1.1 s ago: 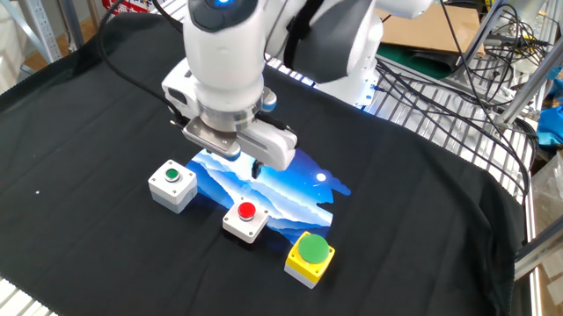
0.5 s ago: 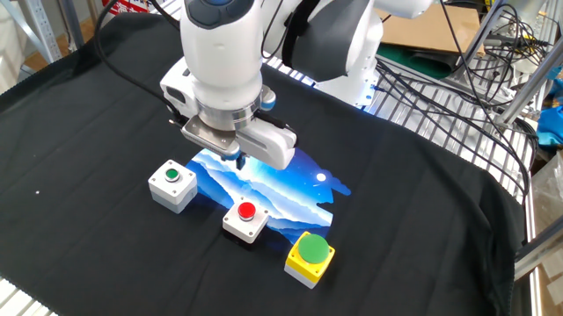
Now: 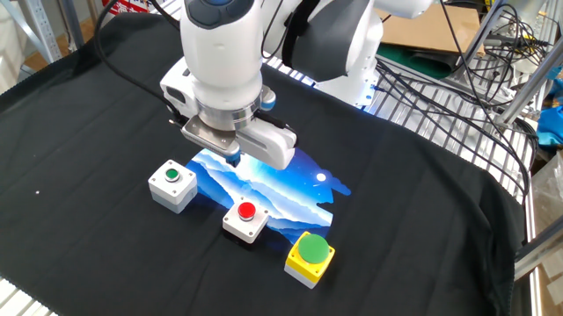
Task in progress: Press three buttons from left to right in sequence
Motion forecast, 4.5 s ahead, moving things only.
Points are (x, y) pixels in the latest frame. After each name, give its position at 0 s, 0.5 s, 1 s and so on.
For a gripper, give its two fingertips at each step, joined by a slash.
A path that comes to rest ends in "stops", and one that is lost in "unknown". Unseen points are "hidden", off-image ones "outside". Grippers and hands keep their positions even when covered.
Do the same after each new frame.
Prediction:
gripper: (214, 152)/(254, 175) (229, 173)/(229, 173) (220, 177)/(220, 177) (220, 177)/(220, 177) (220, 176)/(220, 176) (219, 163)/(219, 163) (219, 125)/(219, 125) (219, 89)/(219, 89) (219, 91)/(219, 91) (220, 96)/(220, 96)

